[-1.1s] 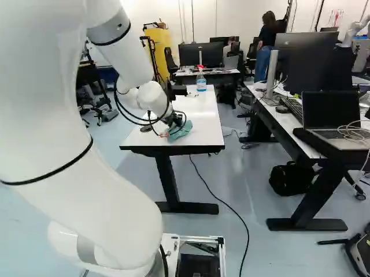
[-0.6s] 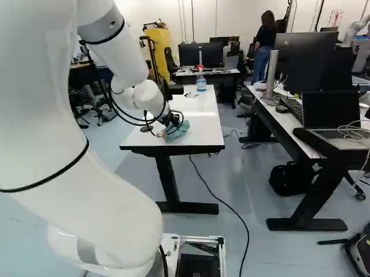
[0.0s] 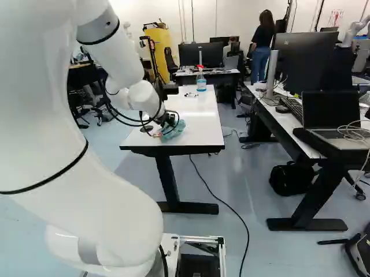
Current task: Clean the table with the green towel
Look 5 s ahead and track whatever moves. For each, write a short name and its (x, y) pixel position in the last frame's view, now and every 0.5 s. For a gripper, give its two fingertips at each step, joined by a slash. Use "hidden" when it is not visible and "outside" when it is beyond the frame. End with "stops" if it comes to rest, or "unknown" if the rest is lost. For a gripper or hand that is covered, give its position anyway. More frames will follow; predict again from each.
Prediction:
green towel: (172, 130) (164, 127) (156, 126) (148, 125) (147, 125) (147, 127) stops
robot's right gripper: (170, 127)/(175, 127) (161, 125)/(166, 124) (153, 124)/(158, 124) (146, 123)/(151, 122) (145, 121)/(150, 120) (138, 121)/(156, 119) (136, 121)/(158, 118) (138, 122)/(161, 119) (143, 123)/(166, 121) (150, 126)/(174, 124) (155, 129)/(179, 128)

